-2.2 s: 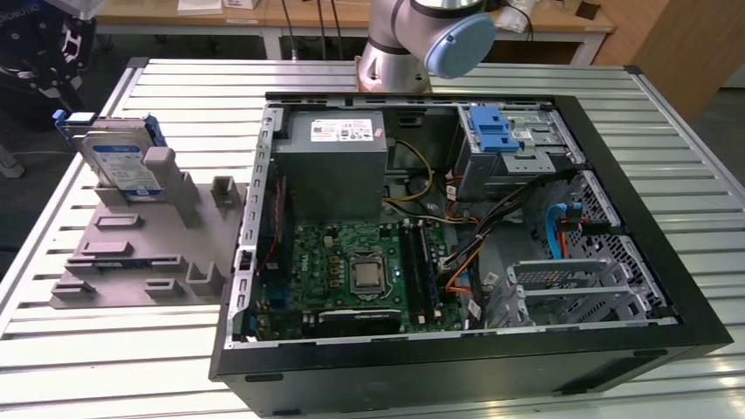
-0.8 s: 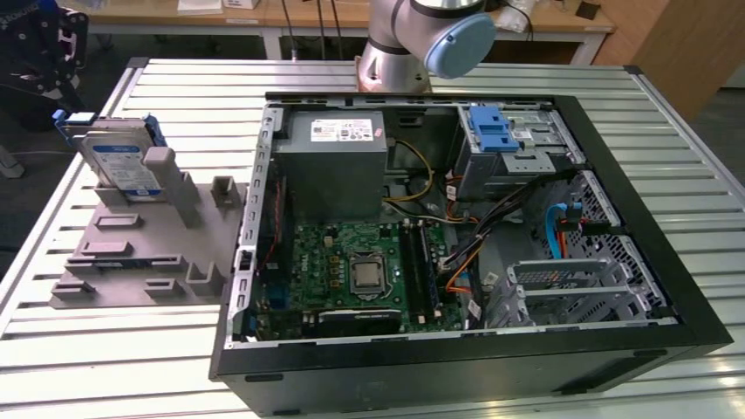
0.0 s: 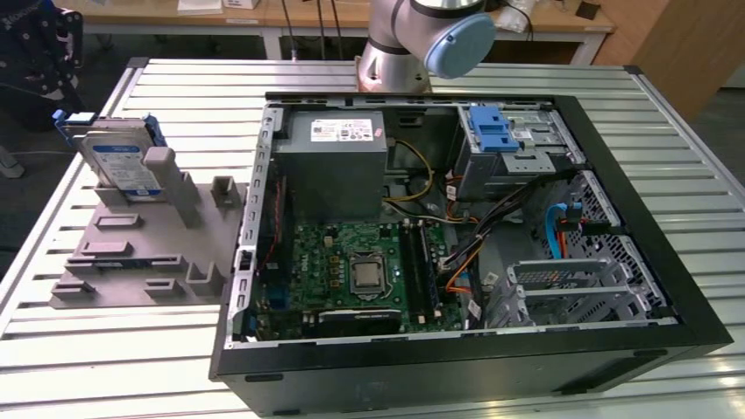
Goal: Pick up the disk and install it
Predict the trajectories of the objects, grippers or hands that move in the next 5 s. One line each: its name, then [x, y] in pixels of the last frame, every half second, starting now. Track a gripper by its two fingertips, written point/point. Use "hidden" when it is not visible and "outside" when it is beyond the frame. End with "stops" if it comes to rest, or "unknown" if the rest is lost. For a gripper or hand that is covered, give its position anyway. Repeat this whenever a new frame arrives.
gripper: [78, 110]/[78, 110] [78, 110]/[77, 110] [77, 111]/[77, 111] [77, 110]/[75, 112] [80, 105]/[71, 117] [85, 100]/[67, 125] [86, 102]/[63, 131] [89, 104]/[67, 133] [90, 104]/[68, 132] [90, 109]/[69, 138] [93, 113]/[72, 141]

